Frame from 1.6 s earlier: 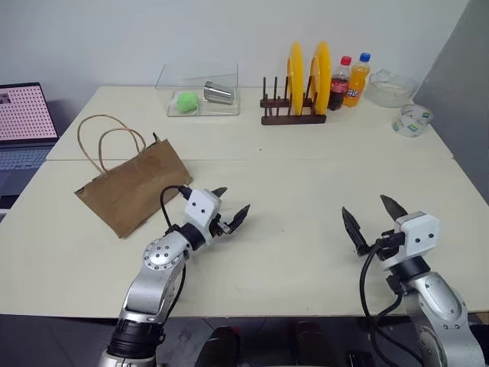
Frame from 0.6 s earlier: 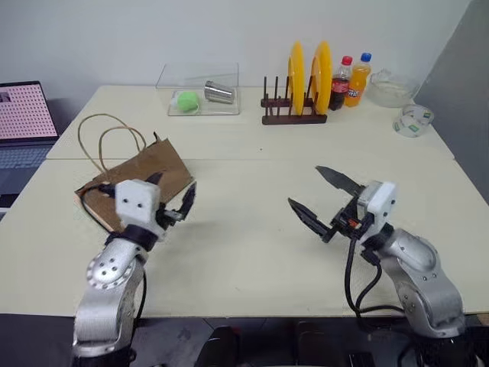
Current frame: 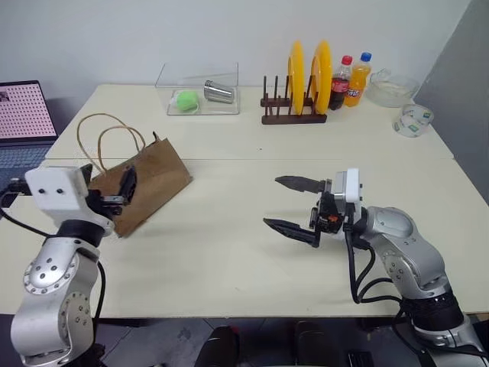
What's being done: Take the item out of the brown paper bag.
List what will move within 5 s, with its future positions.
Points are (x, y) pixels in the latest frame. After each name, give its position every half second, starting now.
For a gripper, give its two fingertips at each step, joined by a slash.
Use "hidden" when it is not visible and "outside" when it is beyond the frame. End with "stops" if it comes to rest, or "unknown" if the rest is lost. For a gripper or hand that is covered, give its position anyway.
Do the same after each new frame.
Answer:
brown paper bag: (134, 184) (134, 184) (134, 184) (133, 184) (132, 182) (146, 172) (173, 156) (221, 152) (248, 164) (249, 162) (244, 160)
left gripper: (92, 164)/(132, 165) (83, 153)/(120, 154) (74, 143)/(109, 142) (86, 131)/(110, 132) (101, 116)/(111, 119) (131, 98)/(134, 101) (181, 76)/(183, 80) (243, 76)/(245, 80) (281, 96)/(282, 100) (280, 94)/(281, 98) (262, 94)/(264, 98)
right gripper: (263, 219)/(274, 180) (260, 217)/(272, 176) (258, 214)/(269, 173) (257, 215)/(268, 173) (257, 218)/(268, 173) (263, 214)/(276, 170) (275, 204)/(296, 165) (293, 208)/(321, 174) (302, 217)/(333, 187) (299, 221)/(328, 190) (290, 221)/(317, 187)

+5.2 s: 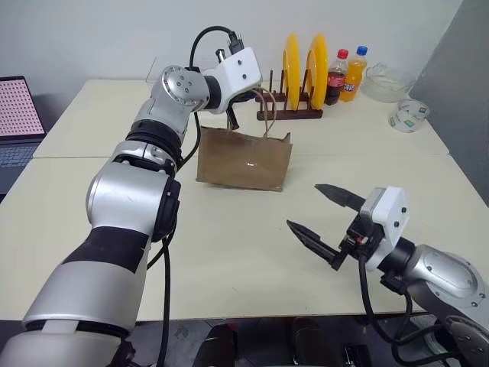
brown paper bag: (244, 157) (243, 158) (238, 160) (235, 161) (233, 161) (231, 161) (231, 178) (232, 200) (234, 212) stops
left gripper: (258, 89)/(259, 93) (256, 89)/(258, 94) (229, 95)/(240, 119) (212, 115)/(230, 143) (208, 148)/(230, 174) (204, 180)/(231, 206) (202, 187)/(224, 220) (200, 198)/(215, 238) (205, 213)/(209, 256) (229, 230)/(222, 268) (230, 229)/(223, 269)
right gripper: (287, 220)/(314, 186) (287, 206)/(318, 174) (285, 208)/(313, 175) (282, 192)/(304, 164) (277, 153)/(290, 137) (273, 113)/(275, 109) (262, 147)/(263, 140) (253, 188)/(253, 176) (257, 231)/(259, 207) (276, 267)/(285, 225) (281, 278)/(288, 235)

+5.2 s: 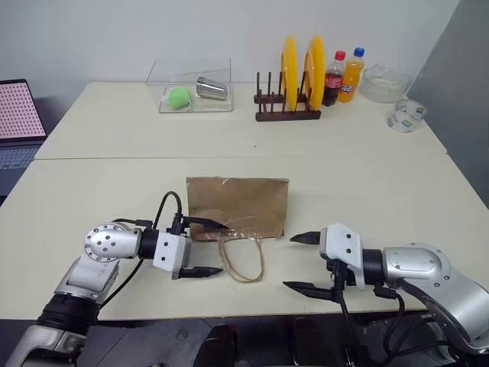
brown paper bag: (236, 212) (236, 212) (238, 208) (239, 197) (238, 194) (244, 187) (247, 180) (241, 179) stops
left gripper: (230, 229)/(223, 270) (240, 224)/(237, 260) (254, 207)/(253, 219) (261, 185)/(260, 190) (261, 179)/(259, 184) (256, 147)/(255, 151) (254, 123)/(254, 127) (252, 88)/(252, 93) (256, 109)/(256, 114) (262, 113)/(262, 119) (261, 96)/(261, 102)
right gripper: (283, 282)/(290, 239) (283, 283)/(290, 240) (278, 288)/(285, 245) (253, 279)/(260, 235) (247, 258)/(250, 246) (254, 255)/(255, 252) (261, 248)/(262, 245) (263, 252)/(264, 248) (269, 268)/(270, 239) (265, 226)/(270, 192) (240, 201)/(246, 169)

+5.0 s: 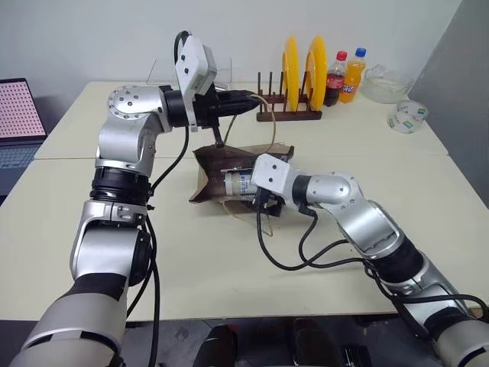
brown paper bag: (241, 177) (241, 181) (241, 184) (241, 186) (239, 184) (236, 178) (233, 174) (230, 170) (229, 167) (230, 167) (230, 161)
white jar with blue label: (246, 183) (245, 186) (243, 188) (243, 189) (241, 189) (245, 187) (283, 183) (322, 180) (346, 175) (346, 166) (345, 161)
left gripper: (261, 96)/(261, 102) (261, 96)/(261, 102) (262, 96)/(262, 102) (264, 96)/(264, 102) (260, 96)/(260, 102) (248, 96)/(248, 101) (248, 97)/(248, 102) (247, 98)/(247, 103) (246, 98)/(247, 105) (232, 96)/(238, 113) (212, 89)/(226, 118)
right gripper: (240, 201)/(246, 169) (239, 201)/(243, 172) (238, 202)/(240, 175) (241, 201)/(238, 178) (243, 200)/(238, 178) (251, 197)/(245, 174) (286, 194)/(283, 171) (322, 191)/(321, 167) (337, 191)/(344, 160) (297, 193)/(317, 163) (275, 189)/(302, 160)

